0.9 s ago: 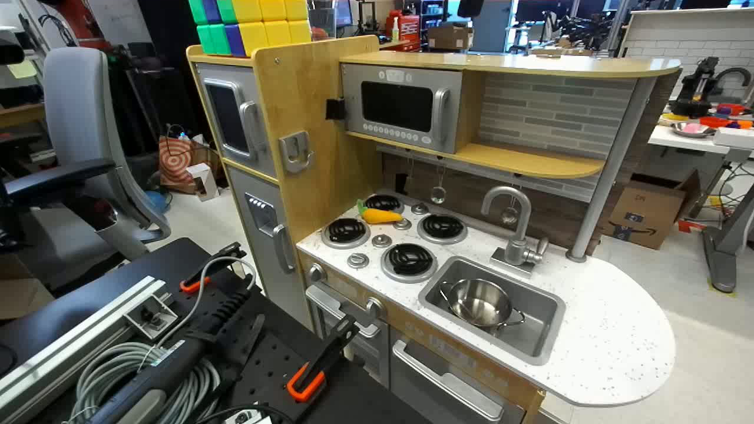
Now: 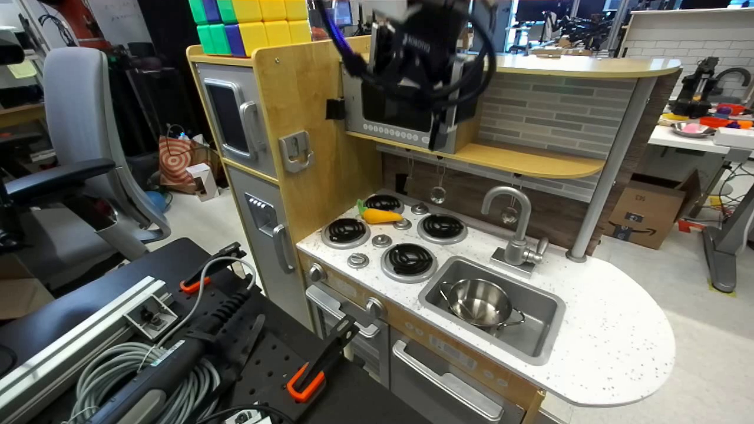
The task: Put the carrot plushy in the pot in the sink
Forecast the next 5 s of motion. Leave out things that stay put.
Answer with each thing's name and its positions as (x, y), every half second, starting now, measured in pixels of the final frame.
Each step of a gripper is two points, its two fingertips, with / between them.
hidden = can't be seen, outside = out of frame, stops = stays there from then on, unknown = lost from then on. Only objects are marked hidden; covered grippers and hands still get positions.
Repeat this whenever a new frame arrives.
orange carrot plushy: (379, 216) (379, 216) (379, 216) (379, 216) (379, 216) (379, 216) (379, 216) (378, 217) (391, 215) (440, 232) (456, 267)
gripper: (436, 147)/(392, 116) (408, 205)/(381, 177) (412, 193)/(385, 164) (396, 218)/(376, 190) (384, 218)/(369, 195) (390, 226)/(374, 206) (397, 222)/(383, 204) (396, 218)/(390, 210) (402, 218)/(401, 217) (464, 234)/(463, 232) (466, 271)/(465, 269)

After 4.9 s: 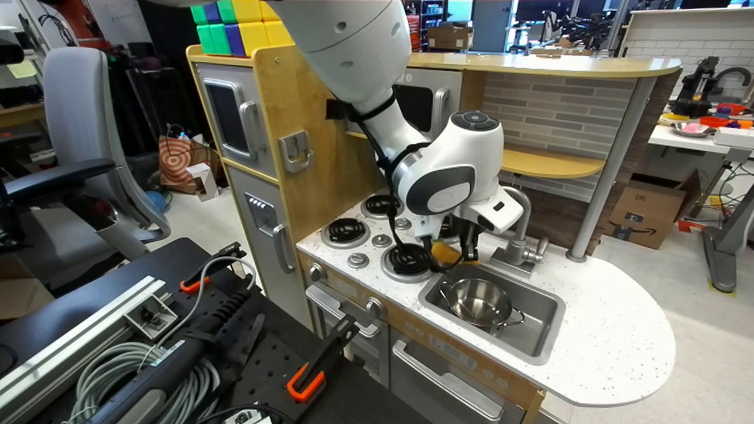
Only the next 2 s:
orange carrot plushy: (449, 254) (474, 303) (485, 311) (489, 318) (490, 321)
gripper: (467, 260)/(467, 258) (488, 312)/(488, 310) (505, 326)/(505, 324) (505, 318)/(506, 309) (491, 301)/(494, 272)

